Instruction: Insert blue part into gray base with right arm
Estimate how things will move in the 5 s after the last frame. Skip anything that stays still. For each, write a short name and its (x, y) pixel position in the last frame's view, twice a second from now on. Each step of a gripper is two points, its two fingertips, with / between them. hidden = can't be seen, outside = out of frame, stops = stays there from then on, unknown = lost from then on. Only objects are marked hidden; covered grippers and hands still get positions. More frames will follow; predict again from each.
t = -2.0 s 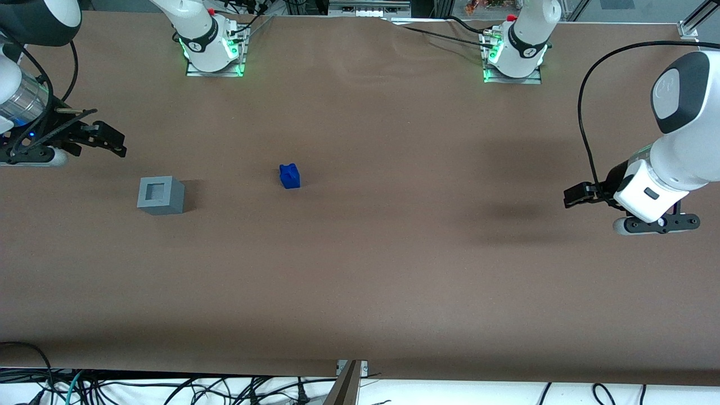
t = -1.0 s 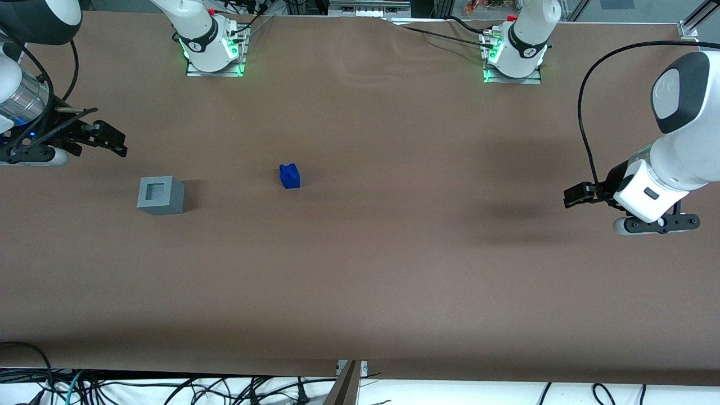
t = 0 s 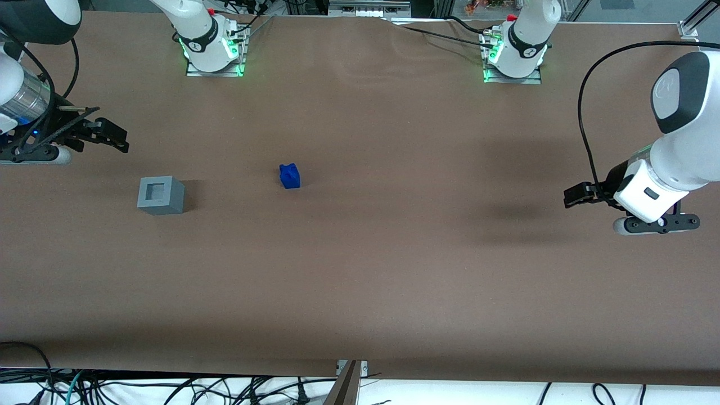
gripper: (84, 149)/(125, 149) (84, 149)/(125, 149) (84, 148)/(125, 149) (84, 148)/(125, 149) (108, 146)/(150, 144) (173, 142)/(213, 142) (238, 158)/(274, 157) (259, 169)/(291, 168) (273, 173)/(303, 170) (276, 174)/(302, 172) (281, 176)/(297, 174)

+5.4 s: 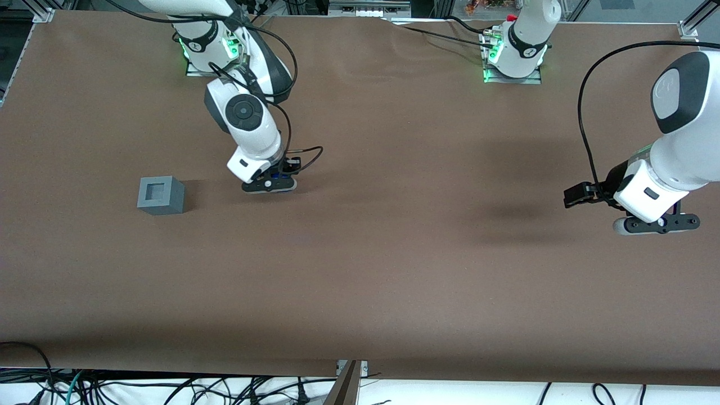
blue part: (285, 175) (238, 184) (167, 196) (150, 196) (145, 195) (148, 190) stops
gripper: (271, 178)/(288, 177) (228, 180)/(247, 180) (152, 192)/(172, 191) (136, 194)/(156, 191) (133, 193)/(151, 191) (135, 188)/(152, 185) stops

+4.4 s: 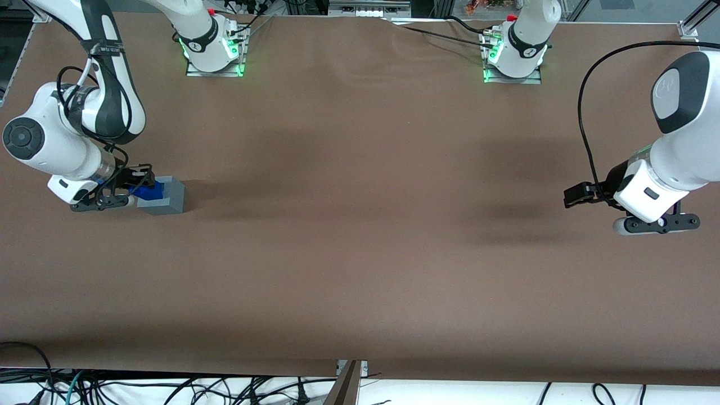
gripper: (135, 188)/(152, 186) (135, 187)/(152, 185) (135, 188)/(152, 186) (135, 188)/(152, 186) (135, 188)/(152, 186) (136, 186)/(153, 185) (137, 187)/(154, 185) (127, 186)/(159, 184) (118, 174)/(151, 173) (71, 147)/(112, 145) (70, 142)/(112, 141)

